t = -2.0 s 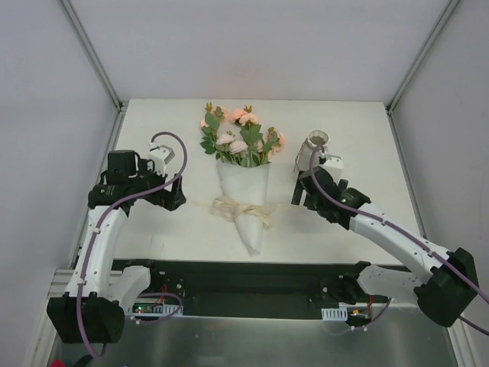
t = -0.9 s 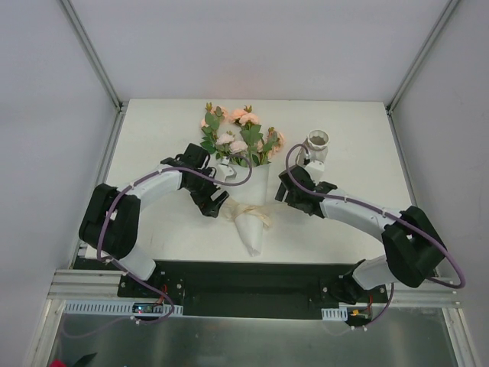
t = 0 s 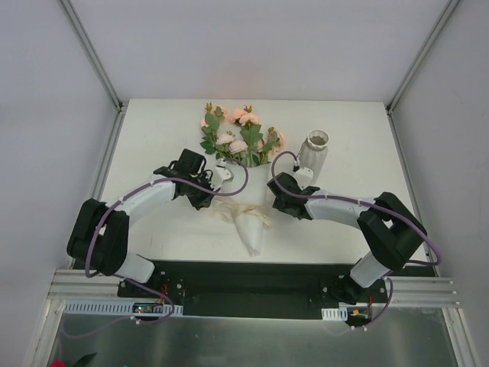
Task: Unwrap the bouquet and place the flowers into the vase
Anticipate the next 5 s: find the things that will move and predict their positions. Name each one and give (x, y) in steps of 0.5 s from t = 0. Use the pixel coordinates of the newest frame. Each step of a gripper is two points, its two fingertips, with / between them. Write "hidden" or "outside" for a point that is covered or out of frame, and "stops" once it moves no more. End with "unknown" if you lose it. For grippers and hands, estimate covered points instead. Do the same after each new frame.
robot's left gripper: (209, 204)/(209, 205) (205, 202)/(214, 218) (211, 203)/(217, 216) (214, 209)/(217, 216) (214, 212)/(215, 212) (214, 208)/(215, 209) (213, 208)/(213, 209) (201, 195)/(202, 196) (130, 187)/(143, 193) (136, 189)/(160, 201) (143, 194)/(167, 203)
robot's right gripper: (280, 203)/(289, 206) (287, 207)/(288, 207) (293, 209)/(294, 210) (287, 202)/(297, 206) (268, 199)/(284, 204) (256, 202)/(269, 208) (261, 204)/(261, 204) (274, 194)/(274, 194) (326, 196)/(346, 207) (262, 226)/(287, 208) (247, 255)/(257, 229)

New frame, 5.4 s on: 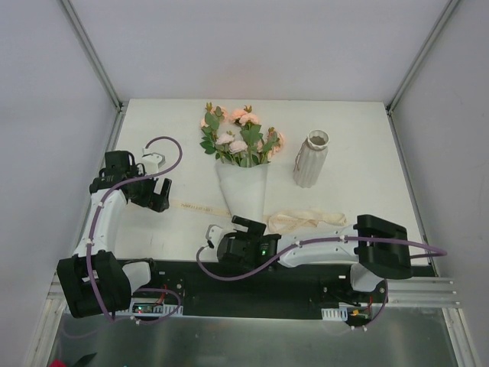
cream ribbon: (248, 216) (248, 216) (248, 216) (248, 216) (248, 216) (248, 216) (248, 216) (248, 216) (242, 215) (238, 215) (238, 215)
translucent white wrapping paper: (244, 201) (246, 200) (244, 195) (244, 193) (244, 193) (243, 191) (240, 186) (245, 188) (238, 190) (231, 192) (224, 194)
peach rose stem with bud: (260, 177) (260, 177) (260, 171) (260, 170) stops
pale pink rose stem: (239, 182) (239, 181) (238, 176) (238, 174) (238, 174) (236, 172) (233, 168) stops
leafy peach rose stem: (222, 161) (222, 160) (220, 156) (220, 154) (220, 154) (219, 152) stops
robot's left gripper: (144, 196)/(168, 205) (144, 195)/(168, 205) (145, 195)/(168, 204) (145, 194)/(169, 203) (147, 194)/(170, 204) (147, 195)/(170, 205) (147, 194)/(170, 204) (152, 187)/(175, 200) (198, 165)/(215, 181) (217, 158)/(232, 176) (244, 142)/(257, 165)
robot's right gripper: (243, 249)/(251, 224) (243, 242)/(250, 218) (242, 219)/(255, 197) (245, 226)/(261, 203) (242, 238)/(253, 215) (240, 223)/(250, 201) (237, 200)/(255, 182) (261, 204)/(287, 191) (274, 201)/(307, 198) (277, 194)/(311, 195) (286, 192)/(319, 195)

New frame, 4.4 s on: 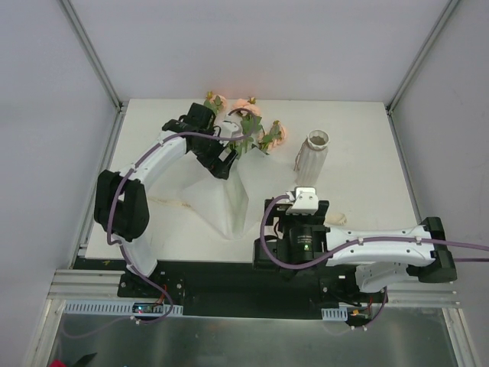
translucent white wrapping paper: (233, 191) (226, 194) (218, 195) (214, 194) (214, 194) (214, 194) (214, 194) (214, 194) (215, 195) (225, 199) (231, 198)
robot's left gripper: (213, 161)/(228, 177) (241, 141)/(255, 163) (213, 147)/(230, 161) (215, 156)/(230, 168) (214, 161)/(225, 169) (216, 164)/(223, 170) (213, 162)/(221, 168) (212, 165)/(219, 171) (214, 166)/(215, 166) (225, 166)/(226, 167) (223, 217)/(223, 221)
robot's right gripper: (274, 197)/(308, 197) (283, 192)/(316, 195) (289, 193)/(322, 196) (290, 192)/(323, 196) (290, 188)/(323, 193) (290, 184)/(324, 190) (287, 184)/(321, 189) (287, 184)/(320, 189) (287, 182)/(321, 188) (289, 168)/(324, 175) (296, 150)/(332, 161)

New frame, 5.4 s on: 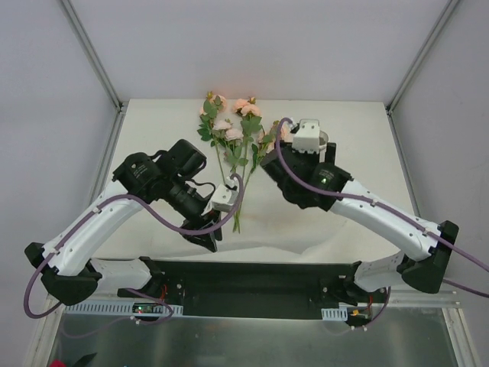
translucent white wrapping paper: (235, 197) (238, 212) (240, 224) stops
peach rose stem with bud: (257, 167) (257, 167) (257, 167) (257, 167) (258, 167) (259, 162) (279, 101) (312, 58) (337, 54) (340, 77) (338, 109)
robot's left gripper: (222, 239)/(218, 249) (219, 230)/(209, 258) (173, 163)/(187, 172) (168, 176)/(184, 183) (167, 181)/(183, 187) (162, 193)/(177, 199) (157, 191)/(177, 196) stops
robot's right gripper: (292, 157)/(325, 158) (270, 138)/(300, 138) (249, 165)/(273, 162) (251, 165)/(267, 165) (255, 167)/(259, 167) (258, 163)/(260, 163) (267, 94)/(269, 94) (307, 54)/(309, 54) (333, 55)/(336, 55) (331, 75)/(337, 75) (314, 97)/(339, 99)

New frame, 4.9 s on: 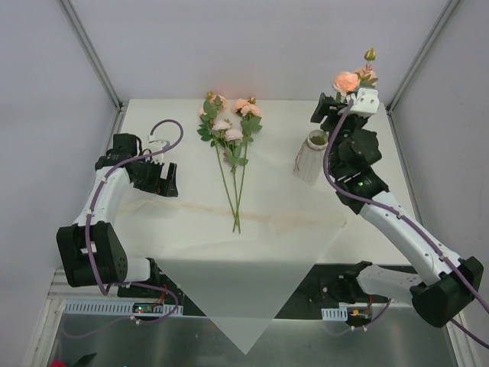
tall peach rose stem: (244, 156) (244, 156) (244, 156) (244, 156) (246, 152) (250, 144) (255, 88) (273, 50) (301, 46) (322, 48) (307, 81)
robot's right gripper: (322, 94)/(348, 97) (260, 115)/(283, 110) (238, 157)/(254, 151) (240, 161)/(252, 158) (243, 166)/(250, 165) (252, 158)/(252, 157) (252, 122)/(253, 122) (311, 42)/(312, 42) (323, 54)/(324, 54) (325, 69)/(327, 69) (304, 92)/(326, 90)

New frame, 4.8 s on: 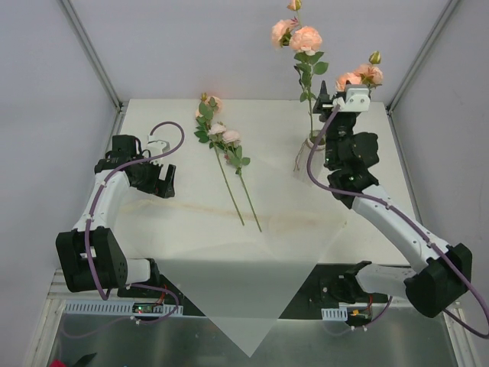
pale pink rose stem: (238, 169) (238, 169) (238, 169) (238, 169) (239, 169) (242, 161) (243, 115) (278, 69) (328, 57) (326, 93) (316, 119)
robot's right gripper: (323, 81)/(345, 81) (241, 121)/(261, 113) (225, 150)/(241, 142) (231, 170)/(249, 162) (236, 169)/(243, 166) (243, 166)/(243, 166) (241, 123)/(242, 123) (288, 74)/(289, 74) (341, 53)/(341, 53) (323, 75)/(345, 74) (268, 80)/(304, 70)

